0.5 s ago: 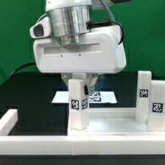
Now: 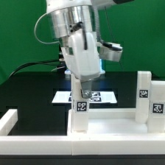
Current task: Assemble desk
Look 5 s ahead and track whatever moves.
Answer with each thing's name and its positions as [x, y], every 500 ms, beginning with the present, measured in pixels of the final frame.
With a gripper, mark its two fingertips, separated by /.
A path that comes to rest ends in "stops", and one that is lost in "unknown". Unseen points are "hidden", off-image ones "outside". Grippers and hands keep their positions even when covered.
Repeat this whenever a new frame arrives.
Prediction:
gripper: [84, 94]/[87, 97] [73, 94]/[88, 97] [58, 96]/[86, 94] [60, 99]/[92, 95] [70, 97]/[83, 96] [77, 95]/[84, 97] [81, 96]/[82, 99] [69, 96]/[91, 99] [63, 98]/[93, 97] [70, 98]/[89, 98] [71, 97]/[80, 99]

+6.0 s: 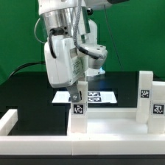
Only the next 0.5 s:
gripper: [80, 96]/[77, 100] [86, 71]/[81, 74]

